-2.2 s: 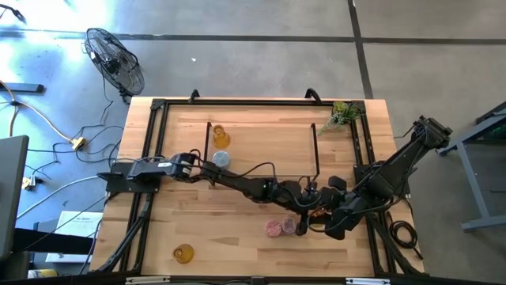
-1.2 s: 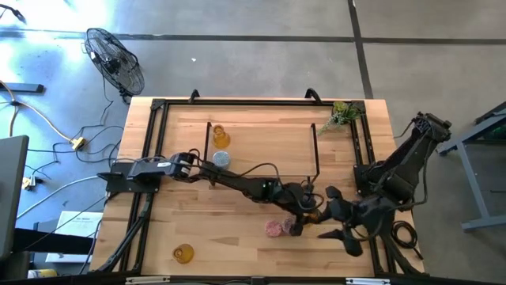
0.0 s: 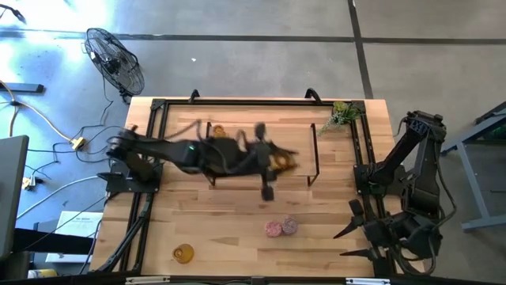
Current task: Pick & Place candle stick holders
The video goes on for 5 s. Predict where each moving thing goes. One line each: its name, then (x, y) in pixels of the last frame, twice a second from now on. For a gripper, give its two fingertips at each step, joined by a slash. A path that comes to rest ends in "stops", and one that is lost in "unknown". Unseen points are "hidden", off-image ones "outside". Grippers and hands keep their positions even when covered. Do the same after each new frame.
amber glass candlestick holder: (282, 162) (273, 121) (272, 133) (258, 134) (257, 135) (255, 136) (257, 139) stops
robot's left gripper: (300, 152)/(301, 161) (285, 101)/(289, 107) (281, 120)/(284, 126) (268, 121)/(270, 127) (267, 121)/(270, 126) (261, 123)/(265, 127) (260, 128)/(264, 132) (268, 130)/(273, 134) (260, 129)/(266, 133) (256, 127)/(262, 129) (257, 127)/(263, 130)

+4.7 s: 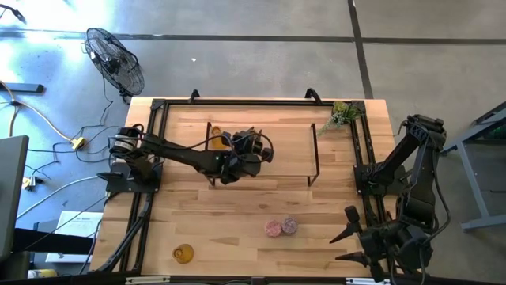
robot's left gripper: (255, 127)/(261, 130) (257, 127)/(263, 129) (260, 128)/(265, 130) (260, 126)/(266, 129) (262, 125)/(273, 131) (263, 122)/(275, 129) (272, 126)/(284, 136) (284, 192)/(283, 208) (270, 218)/(266, 235) (271, 220)/(265, 237) (276, 215)/(271, 233)

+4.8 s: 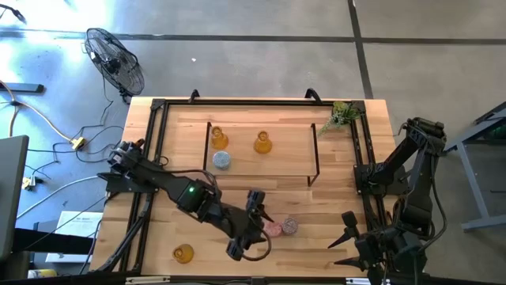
robot's left gripper: (274, 221)/(268, 238) (275, 191)/(277, 212) (276, 188)/(278, 212) (277, 217)/(270, 243) (276, 211)/(273, 237) (277, 211)/(273, 236) (277, 211)/(272, 237) (278, 220)/(274, 247) (271, 215)/(273, 241) (271, 210)/(273, 233) (271, 212)/(269, 235)

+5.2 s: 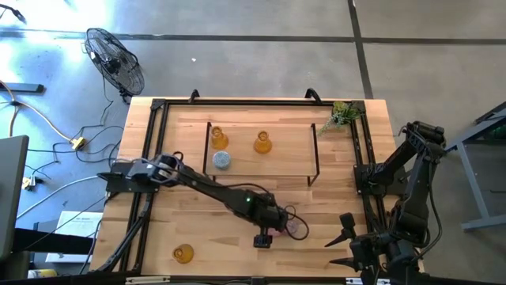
pink patterned candle tin: (274, 229) (274, 229) (275, 230) (276, 230) (275, 230) (274, 229) hidden hidden hidden hidden (257, 159)
robot's left gripper: (273, 215)/(271, 237) (274, 222)/(270, 243) (277, 225)/(273, 245) (280, 228)/(275, 247) (279, 231)/(275, 245) (273, 223)/(270, 238) (269, 219)/(267, 236) (270, 197)/(270, 214) (269, 162)/(271, 178) (266, 157)/(269, 172) (262, 155)/(264, 169)

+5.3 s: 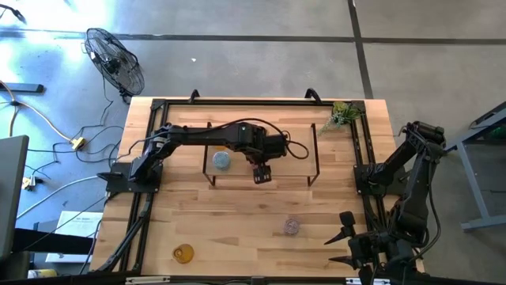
robot's left gripper: (262, 157)/(264, 171) (261, 157)/(263, 172) (261, 154)/(264, 169) (261, 153)/(263, 168) (261, 149)/(264, 168) (264, 148)/(267, 167) (270, 149)/(272, 170) (283, 172)/(283, 195) (256, 208)/(254, 232) (226, 236)/(229, 262) (200, 250)/(213, 272)

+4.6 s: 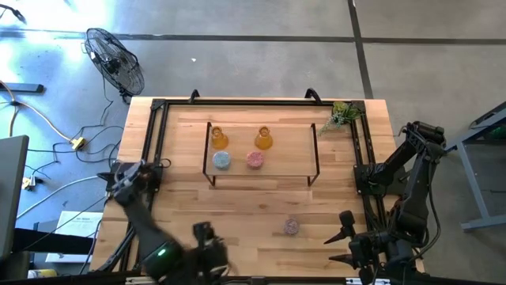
robot's left gripper: (223, 239)/(226, 266) (197, 252)/(211, 272) (178, 257)/(195, 272) (170, 245)/(188, 258) (168, 248)/(185, 262) (168, 247)/(185, 260) (169, 247)/(185, 262) (172, 245)/(187, 261) (168, 246)/(182, 262) (173, 248)/(186, 265) (173, 245)/(186, 262)

